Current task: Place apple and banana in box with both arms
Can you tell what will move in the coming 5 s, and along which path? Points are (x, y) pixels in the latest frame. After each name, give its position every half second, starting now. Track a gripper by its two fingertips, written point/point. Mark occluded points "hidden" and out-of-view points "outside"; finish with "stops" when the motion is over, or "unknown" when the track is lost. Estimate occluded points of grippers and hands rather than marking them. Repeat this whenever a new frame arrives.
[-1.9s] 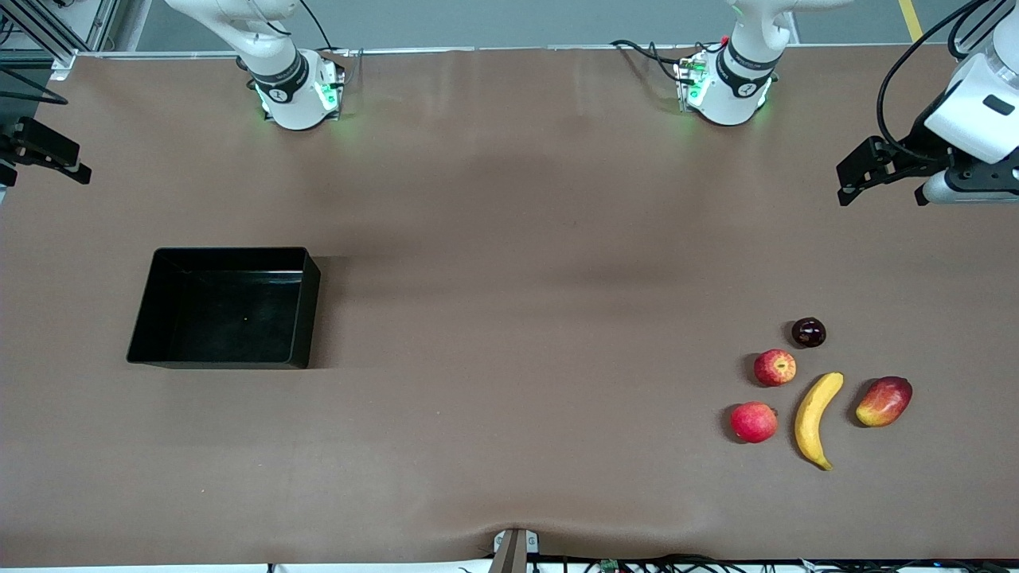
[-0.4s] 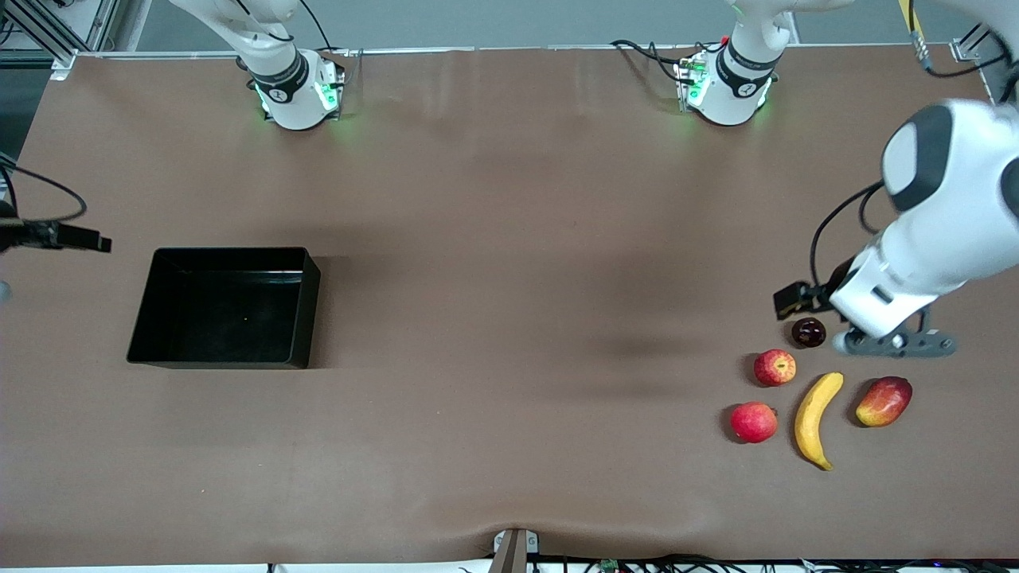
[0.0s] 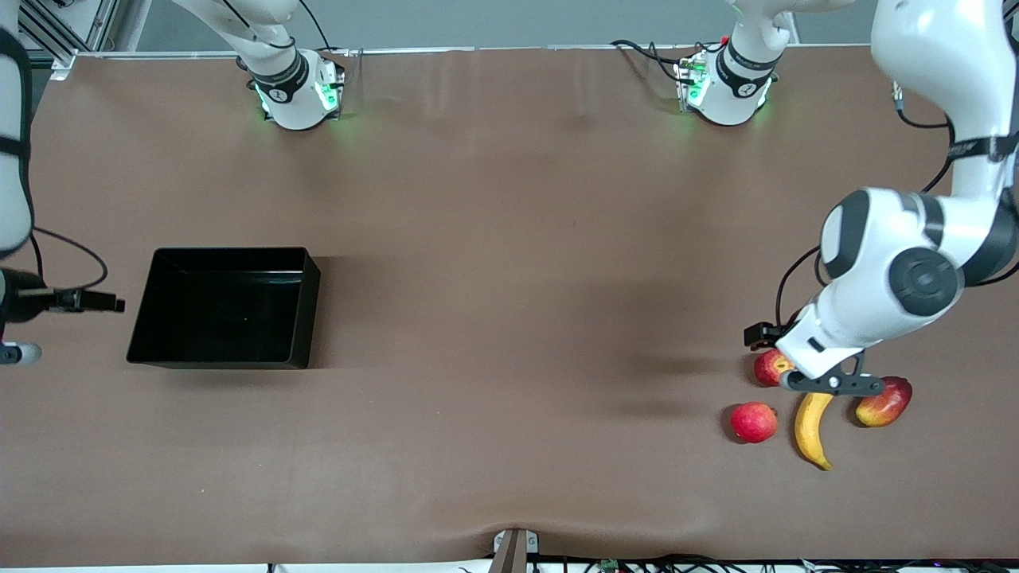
black box: (224, 307) (224, 307) (225, 307) (238, 294) (313, 282) (414, 271) (490, 275) (510, 281) (530, 287) (538, 290) (538, 290)
red-yellow apple: (774, 368) (774, 368) (774, 368) (774, 368) (774, 368) (774, 368) (772, 367) (758, 360) (744, 353) hidden (600, 296)
robot's left gripper: (753, 346)/(806, 349) (760, 361)/(810, 371) (759, 366)/(807, 376) (753, 361)/(799, 372) (751, 360)/(796, 370) (757, 360)/(799, 369) (761, 364)/(792, 370) (764, 361)/(798, 369) (755, 349)/(791, 355) (660, 323)/(694, 326) (596, 296)/(628, 300)
robot's right gripper: (70, 306)/(120, 306) (109, 338)/(150, 335) (143, 328)/(151, 327) (154, 323)/(156, 323) (236, 312)/(238, 312) (330, 305)/(332, 304) (418, 298)/(421, 298) (460, 303)/(465, 303) (427, 314)/(462, 316) (289, 327)/(339, 334) (151, 278)/(203, 288)

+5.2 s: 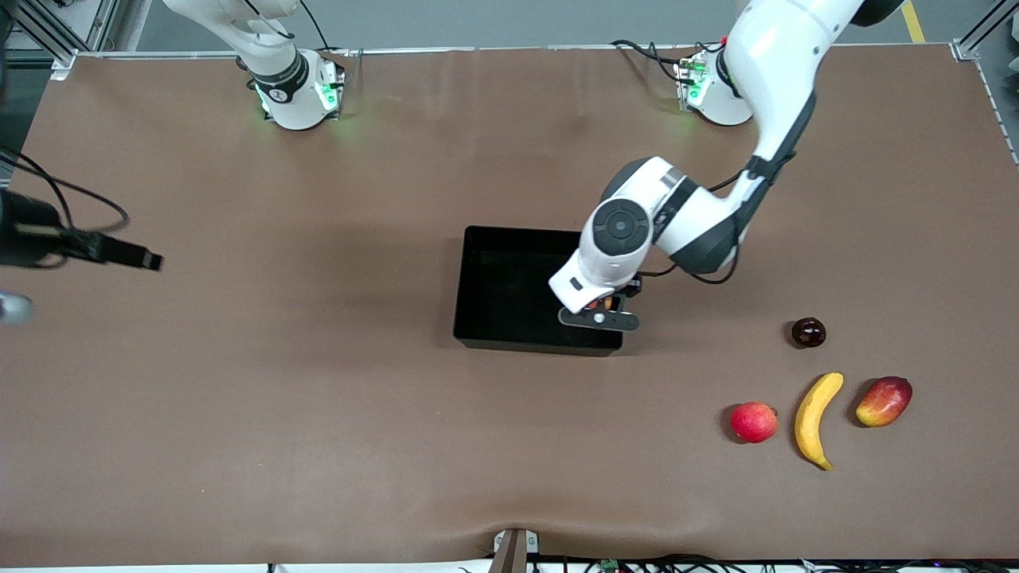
red-yellow apple: (600, 296) (583, 286) (581, 281) (578, 277) stops
robot's left gripper: (576, 290)/(607, 294) (560, 279)/(589, 282) (560, 268)/(588, 271) (552, 275)/(592, 275) (600, 300)/(651, 295) (722, 347)/(777, 351) (785, 387)/(833, 409) (794, 403)/(839, 430) (790, 405)/(827, 424) (805, 412)/(822, 420) (815, 415)/(834, 424)
robot's right gripper: (104, 251)/(156, 261) (45, 173)/(107, 181) (24, 175)/(90, 177) outside/(59, 188) outside/(56, 185) outside/(49, 184) outside/(50, 184) outside/(50, 183) outside/(46, 183) stops

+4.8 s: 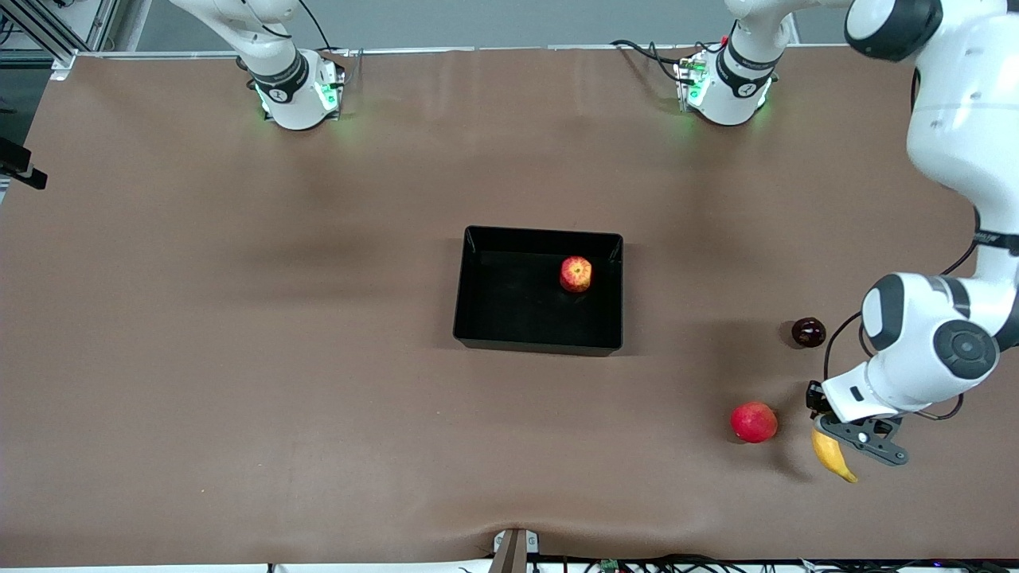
yellow banana: (830, 430) (795, 418) (690, 381) (595, 337) (541, 311) (527, 302) (522, 297) stops
robot's left gripper: (814, 416)/(832, 424) (776, 406)/(796, 413) (675, 379)/(694, 383) (565, 328)/(584, 331) (524, 305)/(541, 308) (500, 294)/(516, 297) (492, 283)/(508, 285) (499, 286)/(514, 289) (499, 290)/(519, 294) (511, 310)/(557, 313) (598, 337)/(654, 334)

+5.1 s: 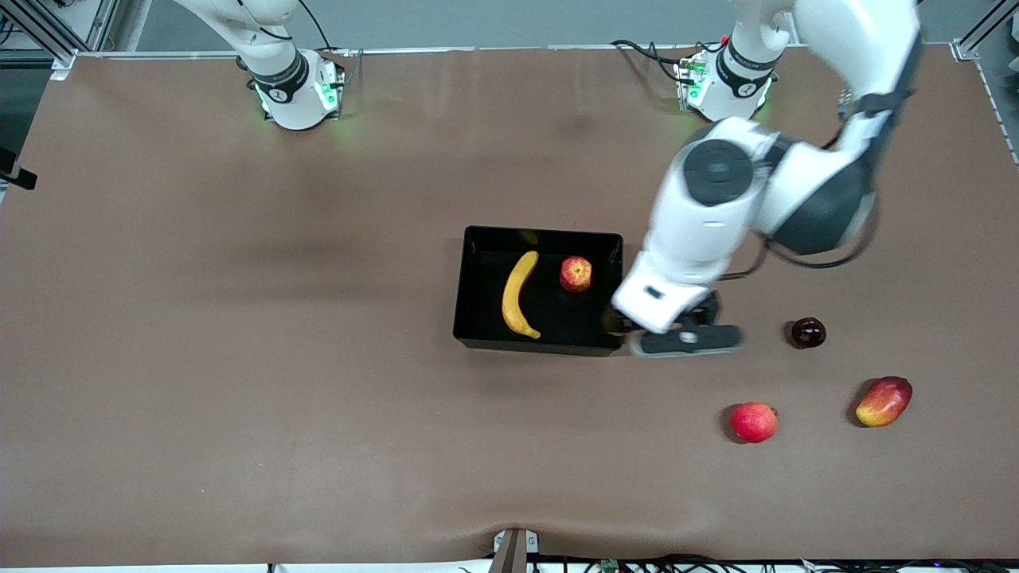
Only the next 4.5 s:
robot's left gripper: (626, 339)/(684, 334) (769, 334)/(832, 321) (826, 301)/(889, 286) (840, 286)/(905, 271) (836, 284)/(901, 270) (832, 284)/(898, 270) (832, 282)/(897, 268) (836, 266)/(906, 254) (851, 234)/(922, 230) (840, 216)/(909, 214)

